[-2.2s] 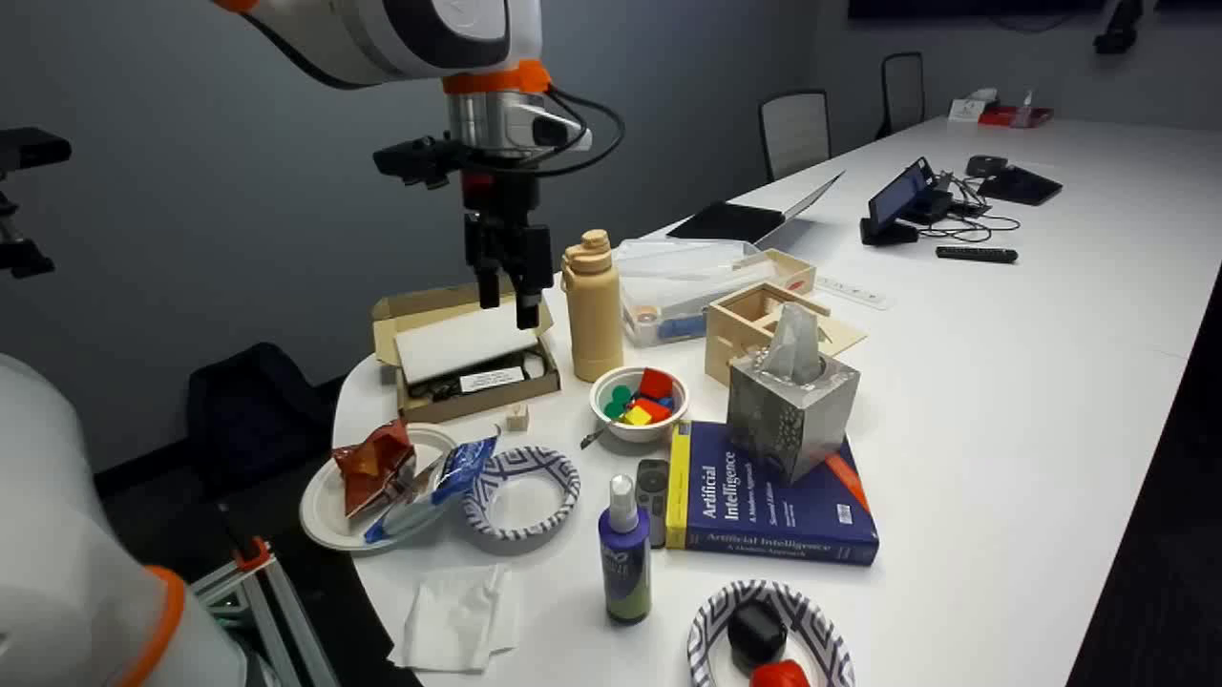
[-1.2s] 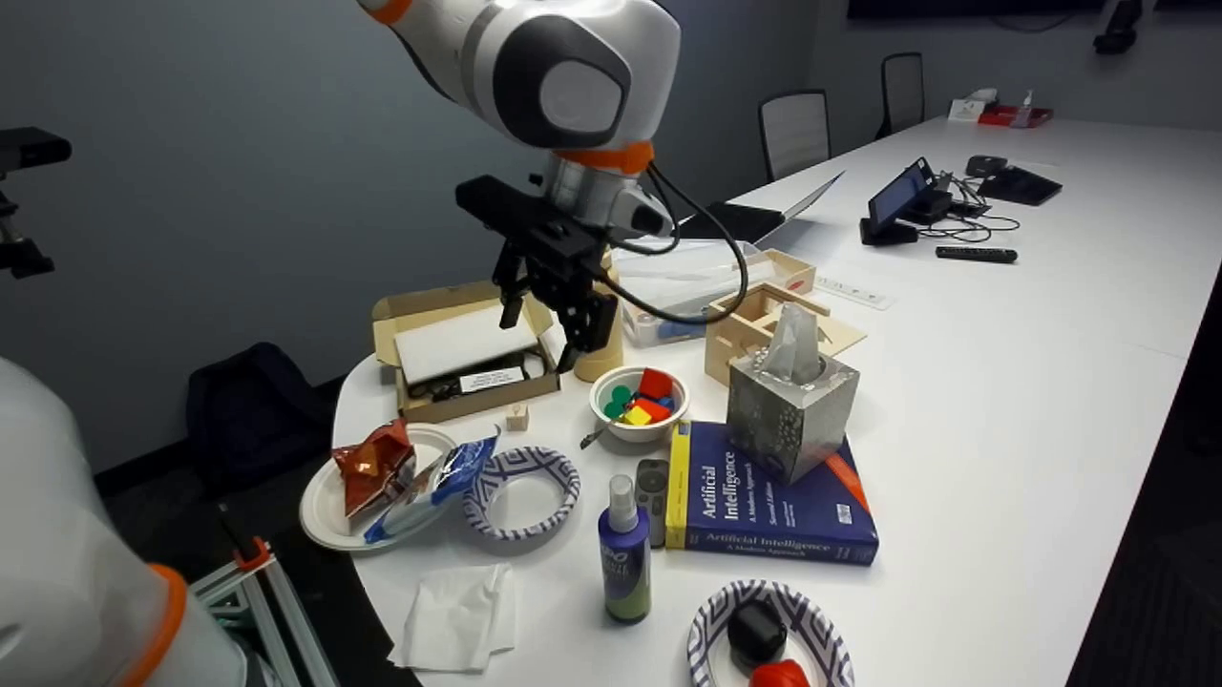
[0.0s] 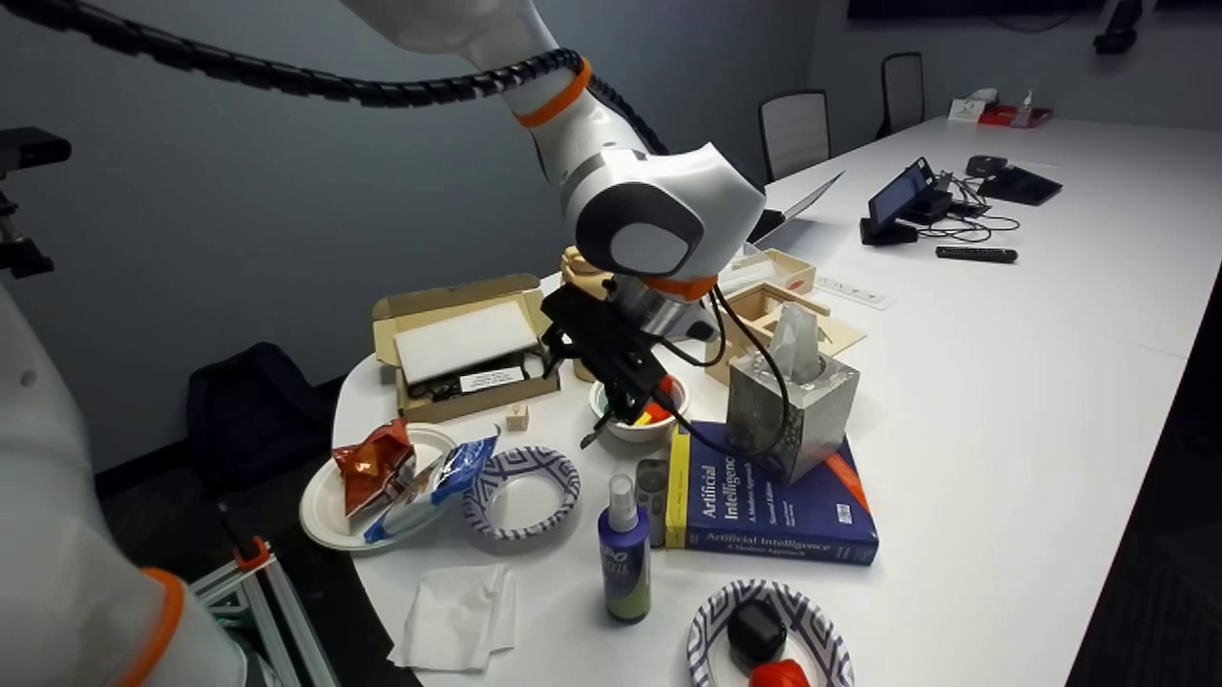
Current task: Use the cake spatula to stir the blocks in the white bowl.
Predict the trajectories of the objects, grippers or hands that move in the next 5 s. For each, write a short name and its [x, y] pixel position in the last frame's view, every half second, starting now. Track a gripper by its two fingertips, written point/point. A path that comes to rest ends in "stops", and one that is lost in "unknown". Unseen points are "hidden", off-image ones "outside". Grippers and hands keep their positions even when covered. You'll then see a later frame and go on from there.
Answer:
metal cake spatula: [609, 424] [609, 424] [609, 424] [609, 424] [609, 424] [609, 424] [604, 425] [599, 425] [588, 419] [578, 412] [571, 408]
white bowl: [638, 403] [638, 403] [638, 403] [638, 403] [638, 403] [638, 403] [632, 404] [626, 405] [615, 405] [605, 405] [596, 405]
yellow block: [636, 416] [636, 416] [636, 416] hidden hidden hidden hidden [614, 418] [605, 418] [595, 418] [587, 418]
red block: [653, 408] hidden hidden hidden [653, 408] [653, 408] hidden hidden hidden [611, 410] [605, 410]
red block: [655, 385] hidden hidden hidden [655, 385] [655, 385] [652, 385] [648, 384] [637, 384] [626, 385] [617, 385]
green block: [617, 405] [617, 405] [617, 405] hidden hidden hidden hidden hidden hidden [577, 408] [571, 410]
blue block: hidden hidden hidden hidden [666, 403] [666, 403] hidden hidden hidden [626, 403] [620, 403]
gripper: [596, 427]/[548, 381] [621, 440]/[572, 398] [625, 450]/[574, 410] [609, 458]/[557, 419] [603, 460]/[552, 421] [599, 460]/[553, 424] [584, 455]/[563, 438] [575, 448]/[573, 447] [574, 447]/[572, 445] [564, 434]/[562, 433] [548, 427]/[545, 426]

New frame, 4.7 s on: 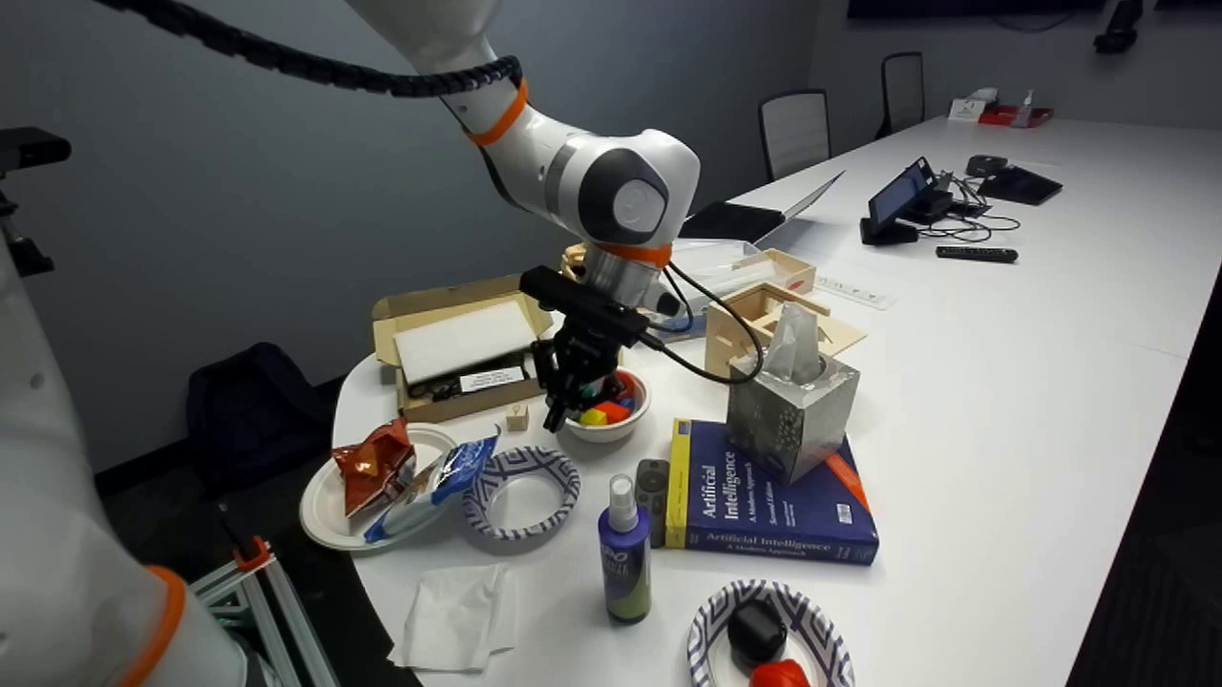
white bowl: [601, 405] [593, 405] [617, 405] [624, 412] [591, 411] [587, 404] [606, 408] [622, 421] [601, 425] [608, 408] [627, 414]
yellow block: [592, 418] [585, 418] [610, 418] [617, 425] [584, 425] [579, 417] [597, 422] [611, 434] [594, 441] [600, 422] [620, 429]
red block: [611, 410] [602, 410] [627, 410] [634, 418] [601, 417] [597, 409] [615, 414] [630, 428] [612, 434] [618, 414] [637, 423]
green block: [577, 408] [568, 410] [591, 410] [596, 418] [564, 418] [563, 409] [581, 412] [594, 426] [573, 430] [581, 412] [599, 422]
blue block: [626, 403] [617, 403] [642, 403] [648, 410] [616, 408] [614, 403] [633, 408] [647, 419] [629, 423] [633, 406] [650, 412]
gripper: [554, 431]/[552, 430] [549, 426]/[546, 425] [573, 422]/[570, 420] [581, 430]/[579, 429] [542, 428]/[539, 427] [543, 413]/[541, 412] [579, 417]/[576, 417] [579, 426]/[576, 425] [553, 429]/[551, 428] [562, 418]/[559, 416] [588, 421]/[585, 420]

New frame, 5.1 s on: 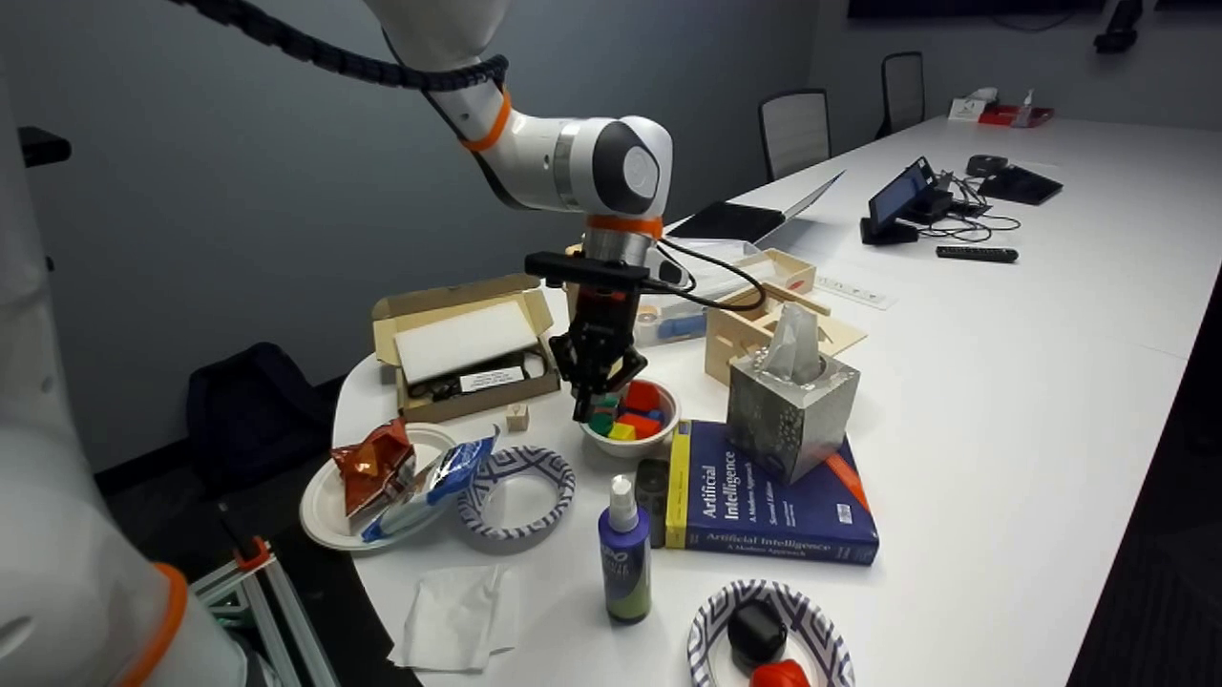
metal cake spatula: [600, 408] [578, 407] [583, 394] [602, 399] [577, 398] [555, 397] [569, 391] [580, 392] [589, 395] [595, 401] [595, 415]
white bowl: [630, 416] [605, 414] [598, 409] [602, 415] [582, 425] [563, 433] [566, 409] [577, 406] [590, 411] [600, 413] [601, 409]
blue patterned paper bowl: [516, 494] [516, 494] [516, 494] [515, 495] [506, 505] [498, 515] stops
yellow block: [622, 431] [599, 429] [591, 424] [585, 426] [567, 439] [550, 449] [550, 420] [559, 414] [571, 416] stops
red block: [640, 426] [615, 422] [609, 417] [604, 424] [587, 435] [571, 443] [569, 419] [577, 416] [587, 420] stops
red block: [642, 399] [616, 395] [617, 393] [631, 407] [610, 414] [590, 419] [595, 402] [606, 402] [619, 409] [629, 413] [631, 408]
green block: [601, 424] [578, 420] [573, 410] [572, 409] [552, 422] [535, 431] [541, 400] [559, 393] [581, 395] stops
blue block: [653, 414] [630, 412] [624, 410] [621, 422] [606, 431] [591, 438] [584, 419] [591, 419] [603, 425] [611, 429] hidden
gripper: [585, 423]/[583, 422] [562, 421]/[560, 420] [569, 405]/[567, 403] [589, 410]/[586, 409] [561, 409]/[558, 409] [539, 405]/[536, 403] [551, 403]/[548, 402] [580, 399]/[578, 399] [592, 403]/[589, 402] [577, 403]/[575, 402] [576, 408]/[574, 406]

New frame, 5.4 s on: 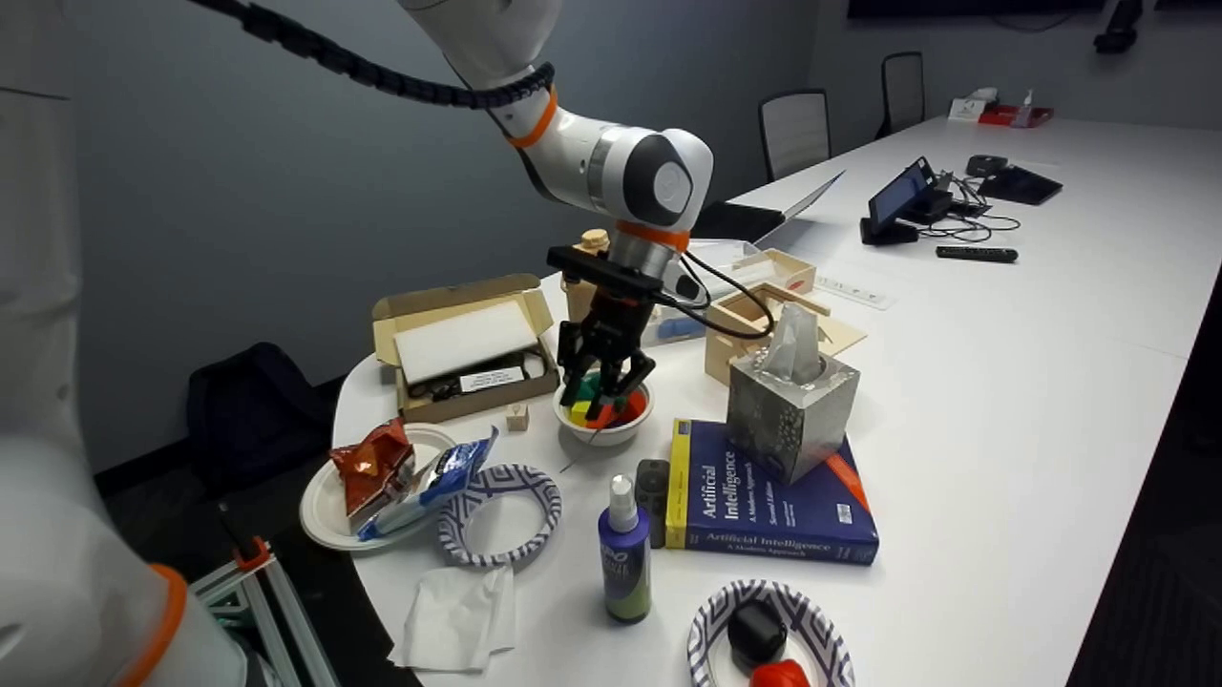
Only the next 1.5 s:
gripper: [591, 420]/[568, 408] [608, 423]/[557, 395] [609, 386]/[557, 355] [622, 332]/[567, 299]

